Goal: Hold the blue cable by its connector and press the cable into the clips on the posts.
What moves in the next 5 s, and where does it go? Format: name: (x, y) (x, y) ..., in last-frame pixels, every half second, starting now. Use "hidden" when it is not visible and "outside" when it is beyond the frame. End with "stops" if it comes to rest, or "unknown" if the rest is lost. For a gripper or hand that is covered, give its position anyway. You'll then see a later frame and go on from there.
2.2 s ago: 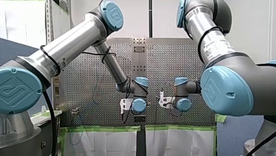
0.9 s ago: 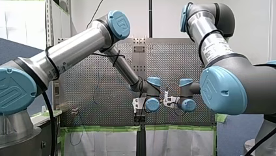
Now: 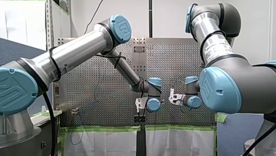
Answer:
robot's left gripper: (155, 100) (157, 102) (158, 101) (156, 100) (153, 98) (151, 99) (148, 97) (148, 96) (147, 97) (148, 98) (152, 100)

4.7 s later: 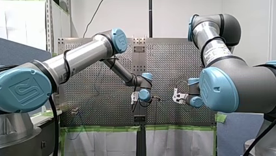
blue cable: (125, 93) (126, 93) (126, 92) (127, 92) (127, 93) (127, 93) (127, 93) (127, 92) (126, 91) (126, 88) (125, 86)
robot's left gripper: (150, 99) (152, 101) (153, 98) (155, 100) (157, 104) (158, 100) (159, 100) (159, 100) (161, 92) (157, 85) (151, 78)

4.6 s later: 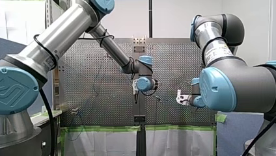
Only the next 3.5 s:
blue cable: (125, 87) (125, 85) (124, 83) (123, 80) (123, 81) (123, 86) stops
robot's left gripper: (156, 84) (150, 77) (145, 71) (140, 69) (137, 69) (133, 80) stops
robot's right gripper: (185, 100) (185, 100) (185, 100) (186, 96) (186, 85) (186, 76) stops

